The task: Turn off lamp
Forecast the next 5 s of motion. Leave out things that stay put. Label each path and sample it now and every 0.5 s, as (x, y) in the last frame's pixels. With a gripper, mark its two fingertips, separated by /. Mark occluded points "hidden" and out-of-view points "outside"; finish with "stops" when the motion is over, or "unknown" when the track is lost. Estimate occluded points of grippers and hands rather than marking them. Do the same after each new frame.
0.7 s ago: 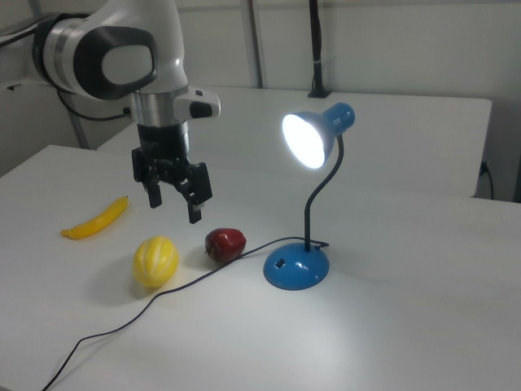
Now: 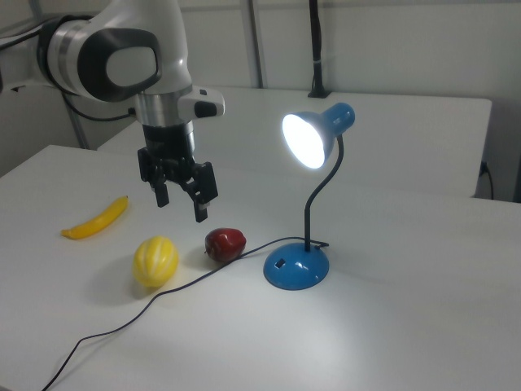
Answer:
robot gripper: (163, 204)/(201, 219) (212, 214)/(237, 224) (262, 224)/(273, 229) (285, 237)/(290, 240) (287, 254)/(292, 256) (283, 260)/(288, 263) (278, 266)/(283, 269) (276, 268)/(281, 271) (277, 267)/(281, 270) (276, 266)/(280, 268) (272, 264)/(276, 267)

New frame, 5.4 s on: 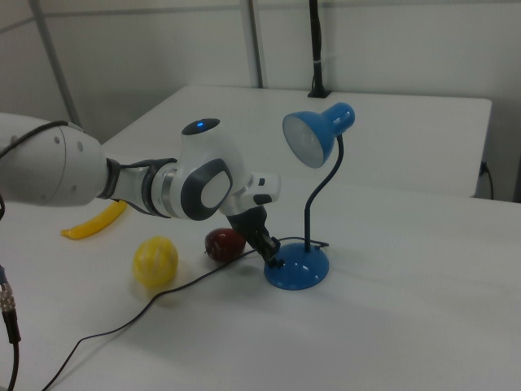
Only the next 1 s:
robot gripper: (269, 262)/(274, 266) (236, 240)/(246, 245) (204, 218)/(218, 225)

